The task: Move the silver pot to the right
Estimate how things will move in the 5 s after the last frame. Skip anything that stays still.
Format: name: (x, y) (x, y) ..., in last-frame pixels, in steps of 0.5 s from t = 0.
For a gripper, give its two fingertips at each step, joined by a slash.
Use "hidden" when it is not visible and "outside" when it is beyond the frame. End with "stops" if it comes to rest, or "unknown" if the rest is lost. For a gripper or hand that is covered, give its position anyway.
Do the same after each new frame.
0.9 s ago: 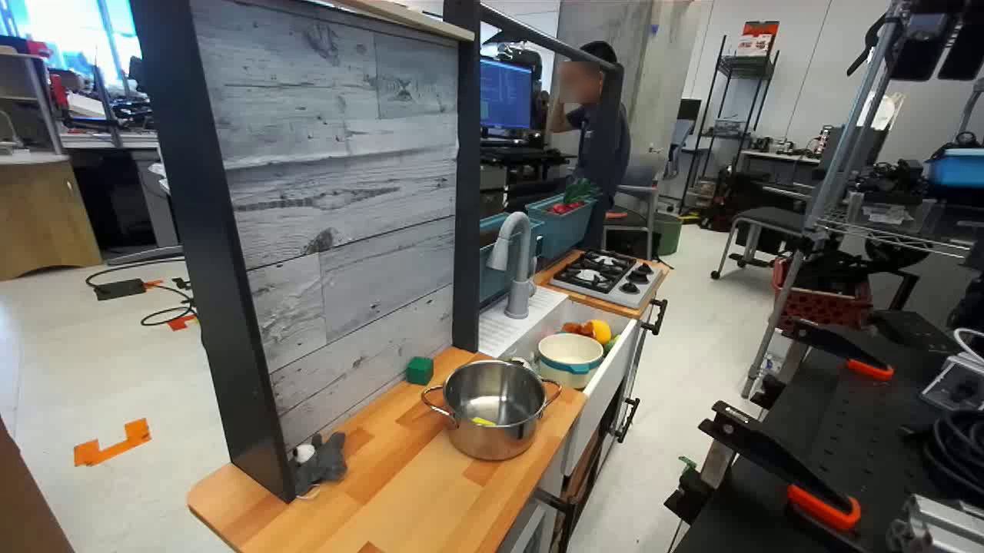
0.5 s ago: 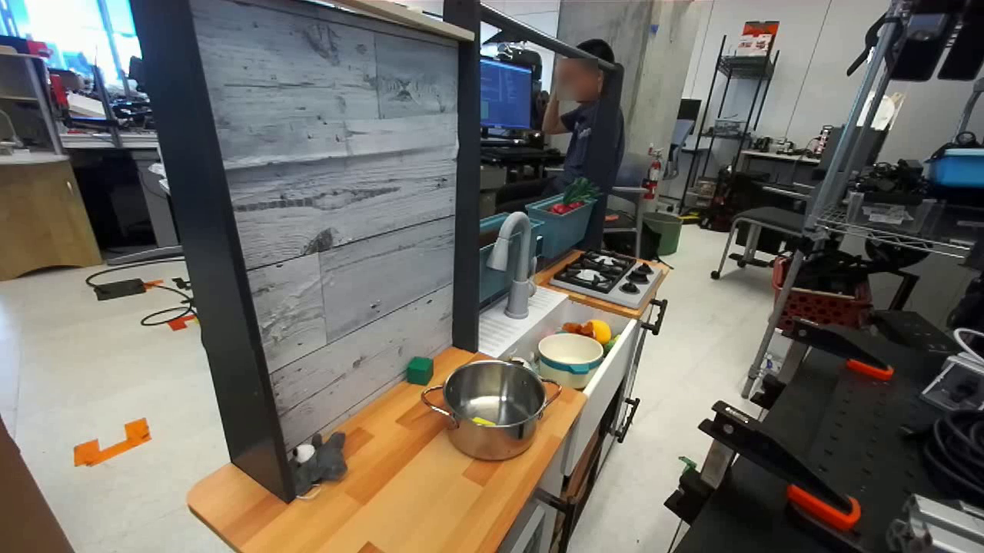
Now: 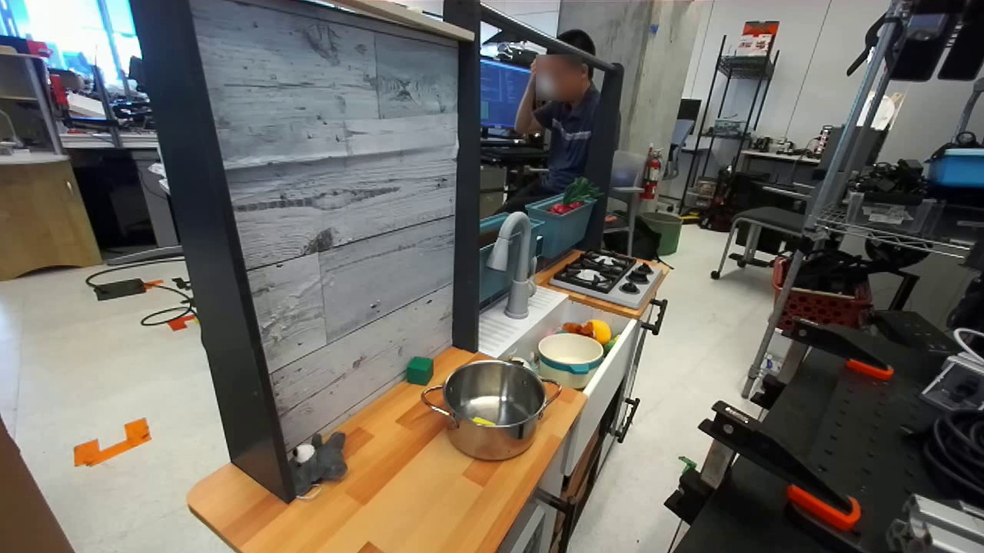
robot gripper: (907, 80)/(955, 80) (907, 80)/(955, 80) (827, 100)/(874, 101) (741, 122)/(788, 124) (675, 141)/(725, 141) (615, 159)/(669, 155) (554, 177)/(613, 170) (535, 230)/(597, 214) (523, 287)/(587, 262) (509, 310)/(576, 290) (467, 305)/(530, 306)

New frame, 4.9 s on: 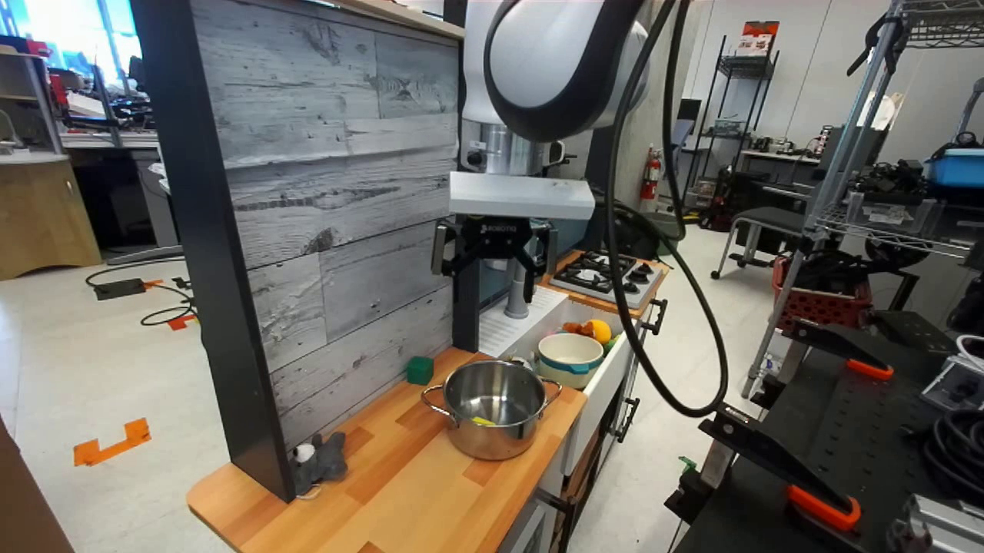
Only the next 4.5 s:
silver pot: (494, 409) (494, 409) (494, 402) (494, 396) (495, 388) (501, 378) stops
small yellow object: (483, 424) (483, 424) hidden hidden hidden (479, 380) stops
robot gripper: (466, 300)/(527, 301) (475, 341)/(548, 336) (477, 349)/(547, 343) (479, 354)/(546, 347) (480, 358)/(541, 352) (470, 357)/(521, 354) (474, 358)/(533, 351) (508, 362)/(576, 347) (538, 365)/(605, 347) (549, 367)/(613, 350)

